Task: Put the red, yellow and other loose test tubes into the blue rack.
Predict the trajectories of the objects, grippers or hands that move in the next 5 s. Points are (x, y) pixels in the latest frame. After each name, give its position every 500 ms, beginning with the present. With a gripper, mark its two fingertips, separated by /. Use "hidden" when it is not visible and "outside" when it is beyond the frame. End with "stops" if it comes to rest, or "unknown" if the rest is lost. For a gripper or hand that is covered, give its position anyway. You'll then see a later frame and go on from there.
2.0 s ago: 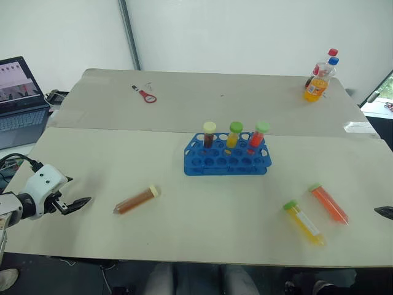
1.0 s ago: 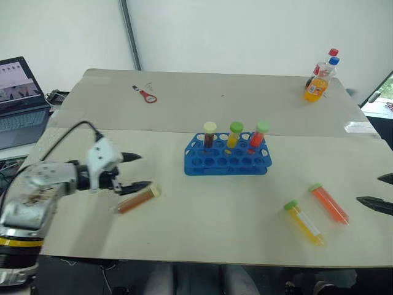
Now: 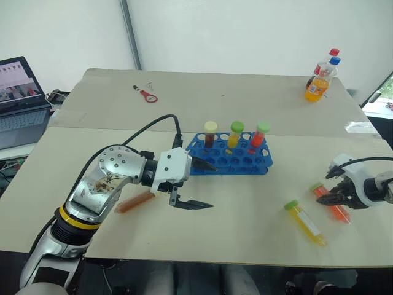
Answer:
red test tube with green cap: (331, 203) (314, 174) (265, 141) (262, 141) (262, 141) (263, 141) (264, 141) (266, 141) (267, 143) (265, 147) (265, 154)
left gripper: (217, 170)/(214, 206) (204, 162)/(205, 195) (208, 154)/(214, 186) (208, 152)/(214, 184) (210, 152)/(218, 184) (213, 151)/(221, 183) (214, 151)/(222, 183) (214, 151)/(222, 183) (214, 149)/(222, 181) stops
right gripper: (329, 191)/(316, 200) (308, 163)/(300, 171) (269, 132)/(255, 136) (266, 133)/(252, 136) (268, 134)/(251, 139) (270, 136)/(250, 143) (270, 137)/(251, 143) (270, 138)/(255, 141) (272, 141)/(258, 143) (269, 144)/(255, 146) (291, 155)/(267, 163)

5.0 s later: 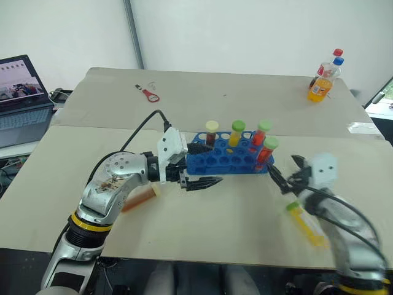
yellow test tube with green cap: (305, 223) (305, 223) (305, 223) (291, 215) (256, 180) (236, 141) (235, 142) (235, 144) (237, 153) stops
left gripper: (214, 148)/(223, 179) (209, 176)/(209, 212) (219, 186)/(216, 224) (213, 176)/(213, 211) (196, 160)/(201, 191) (187, 156)/(196, 186) (191, 155)/(200, 185) (194, 153)/(203, 183) (187, 154)/(196, 182) (144, 170)/(149, 195) (141, 179)/(146, 204)
right gripper: (291, 155)/(267, 163) (317, 195)/(296, 213) (308, 208)/(291, 221) (285, 201)/(277, 209) (255, 167)/(246, 173) (244, 129)/(230, 132) (242, 132)/(228, 135) (243, 135)/(228, 138) (245, 146)/(224, 158) (233, 171)/(220, 198) (220, 189)/(212, 220)

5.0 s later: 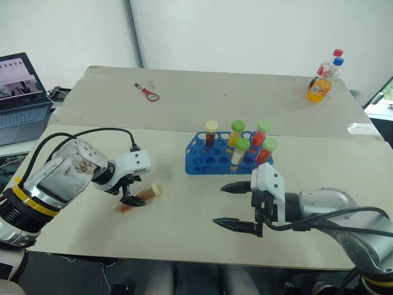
brown test tube with cream cap: (137, 200) (137, 196) (155, 174) (208, 139) (228, 140) (223, 141) (221, 141) (218, 141) (222, 148) (217, 154) (216, 154)
left gripper: (141, 179)/(146, 204) (146, 186)/(149, 198) (166, 164)/(169, 175) (213, 123)/(220, 133) (230, 125)/(239, 133) (225, 127)/(235, 135) (221, 127)/(232, 134) (218, 127)/(228, 134) (222, 136)/(232, 144) (221, 136)/(229, 155) (176, 145)/(185, 170)
right gripper: (220, 189)/(212, 220) (222, 191)/(213, 222) (235, 186)/(224, 216) (253, 162)/(235, 186) (259, 175)/(239, 197) (270, 165)/(247, 186) (272, 164)/(248, 184) (273, 163)/(249, 182) (273, 164)/(249, 183) (274, 160)/(250, 179) (288, 152)/(265, 176)

